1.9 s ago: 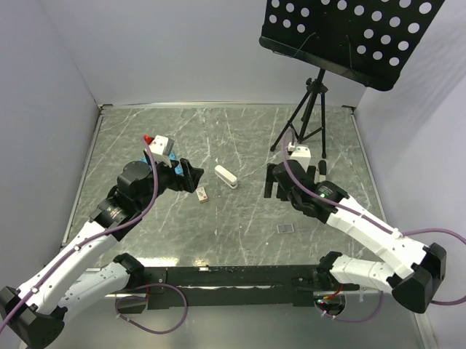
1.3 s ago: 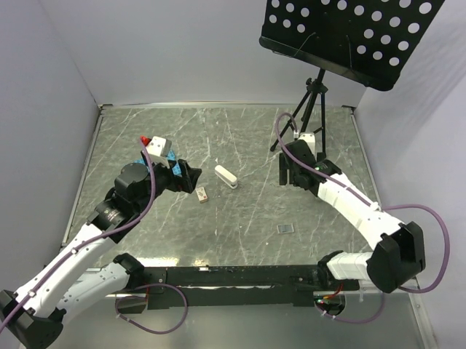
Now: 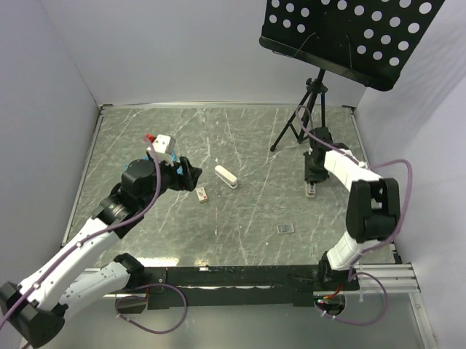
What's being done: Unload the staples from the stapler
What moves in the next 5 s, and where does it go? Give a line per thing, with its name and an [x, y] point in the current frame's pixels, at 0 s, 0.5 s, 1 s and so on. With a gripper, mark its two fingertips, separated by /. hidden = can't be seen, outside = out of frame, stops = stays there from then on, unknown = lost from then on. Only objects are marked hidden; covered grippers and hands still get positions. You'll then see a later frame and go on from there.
beige and black stapler: [311, 183] [261, 186] [224, 187] [216, 187] [214, 190] [214, 191] [214, 192] [213, 193] [214, 197] [216, 201] [217, 201]
robot's left gripper: [180, 164]/[201, 169] [195, 163]/[206, 161] [201, 169]/[209, 167] [204, 172]/[209, 171] [209, 173]/[209, 173] [209, 175]/[209, 175] [209, 177]/[209, 177] [205, 180]/[205, 179] [198, 178]/[198, 178] [195, 171]/[195, 171] [200, 170]/[200, 169]
robot's right gripper: [308, 181]/[314, 181] [258, 184]/[263, 182] [226, 193]/[232, 191] [218, 192]/[224, 190] [214, 194]/[221, 192] [205, 171]/[225, 164] [210, 174]/[220, 170] [214, 178]/[221, 175] [230, 195]/[236, 193] [240, 226]/[249, 223] [236, 221]/[252, 212]

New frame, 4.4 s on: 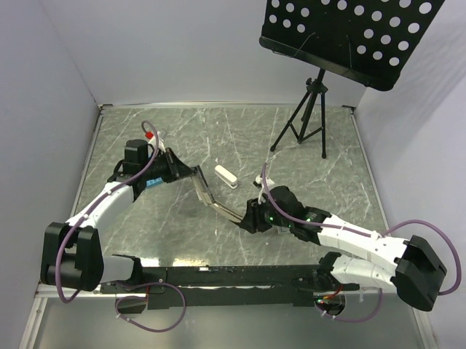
beige and black stapler: [216, 201] [216, 201] [219, 203] [221, 205] [221, 206] [221, 206] [221, 207] [223, 207] [246, 207] [269, 207] [264, 218]
robot's left gripper: [194, 172]/[195, 172] [199, 169]/[199, 169] [206, 172]/[206, 172] [206, 172]/[206, 172] [206, 173]/[206, 173] [206, 173]/[206, 174] [206, 174]/[206, 174] [206, 174]/[206, 174] [202, 169]/[206, 169] [178, 159]/[191, 157] [143, 155]/[159, 148]
robot's right gripper: [239, 225]/[247, 221] [237, 224]/[254, 215] [222, 213]/[231, 202] [216, 208]/[219, 202] [218, 210]/[219, 204] [218, 209]/[218, 205] [216, 209]/[217, 204] [218, 211]/[218, 208] [234, 200]/[238, 199] [260, 205]/[268, 203] [261, 211]/[268, 207]

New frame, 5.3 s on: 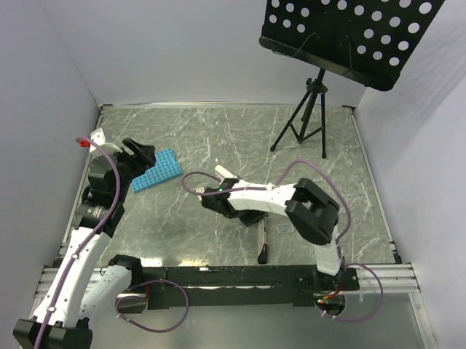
beige and black stapler: [261, 226] [255, 229] [253, 230] [256, 219] [249, 215] [239, 213] [227, 209] [221, 208] [220, 204] [220, 200] [228, 198]
robot's left gripper: [135, 155]/[152, 146] [131, 156]/[148, 147] [129, 156]/[146, 146] [129, 156]/[146, 146] [138, 155]/[155, 146] [190, 160]/[201, 167] [202, 168]/[207, 181] [208, 177]/[208, 178] [209, 175]/[210, 176] [206, 172]/[207, 172] [203, 172]/[208, 172]
robot's right gripper: [261, 219]/[267, 214] [256, 222]/[261, 217] [253, 225]/[257, 220] [257, 208]/[263, 204] [259, 210]/[266, 206] [233, 209]/[237, 205] [218, 207]/[219, 204] [214, 210]/[215, 206] [205, 202]/[217, 191] [211, 200]/[220, 193] [218, 197]/[225, 192]

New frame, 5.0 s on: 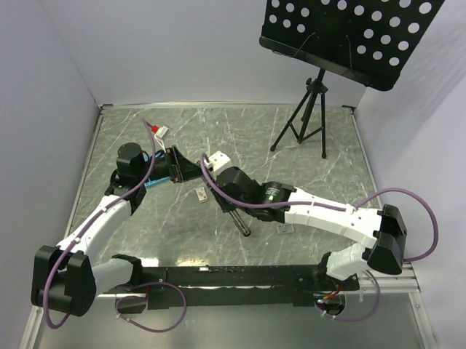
beige and black stapler: [225, 199] [253, 189] [275, 188] stops
small white stapler: hidden [226, 177] [226, 177] [226, 177] [226, 177] [227, 174] [227, 172] [224, 168] [208, 159] [203, 153] [198, 151]
robot's left gripper: [203, 172]/[208, 172] [200, 170]/[207, 169] [192, 164]/[203, 164] [184, 161]/[197, 160] [167, 157]/[184, 153] [152, 153]/[170, 147] [151, 153]/[170, 147] [156, 153]/[174, 148] [178, 156]/[191, 155] [187, 160]/[196, 159] [191, 161]/[198, 161]
robot's right gripper: [218, 197]/[225, 192] [256, 183]/[263, 178] [270, 185]/[276, 181] [267, 186]/[276, 181] [258, 174]/[271, 168] [230, 184]/[244, 175] [231, 183]/[236, 180] [230, 173]/[237, 170] [212, 170]/[219, 168] [206, 164]/[213, 162] [200, 165]/[207, 163]

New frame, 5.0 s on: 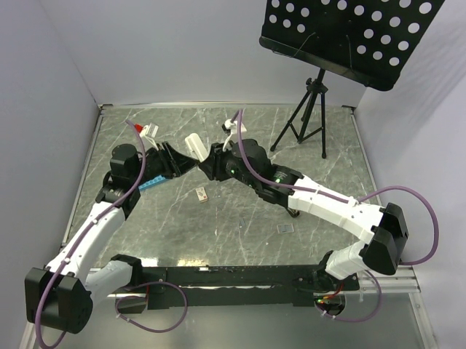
small white stapler: [198, 151] [197, 151] [197, 152] [199, 153] [200, 154] [208, 158] [217, 167] [216, 176] [216, 180] [215, 183] [215, 184]
robot's left gripper: [191, 161]/[198, 161] [195, 161]/[198, 161] [198, 163]/[200, 163] [200, 166]/[201, 166] [201, 167]/[201, 167] [202, 171]/[203, 171] [211, 177]/[212, 177] [214, 190]/[214, 191] [215, 196]/[215, 196] stops
robot's right gripper: [200, 165]/[207, 163] [198, 165]/[205, 163] [197, 167]/[205, 165] [195, 171]/[207, 168] [200, 173]/[207, 170] [216, 162]/[224, 159] [226, 161]/[233, 158] [216, 170]/[228, 162] [211, 168]/[225, 159] [205, 169]/[219, 157] [204, 168]/[218, 157]

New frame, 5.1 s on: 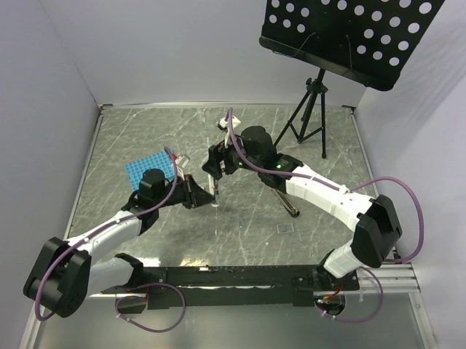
small white stapler: [215, 184] [216, 184] [217, 183] [218, 182] [218, 184] [215, 182] [214, 180] [214, 180] [214, 181] [215, 178] [214, 174]
robot's right gripper: [203, 167]/[217, 155] [204, 160]/[219, 151] [204, 159]/[221, 149] [206, 160]/[223, 151] [210, 164]/[226, 154] [212, 165]/[229, 155] [225, 174]/[238, 170] [215, 169]/[225, 166] [215, 176]/[234, 169] [224, 177]/[243, 171] [218, 184]/[236, 180]

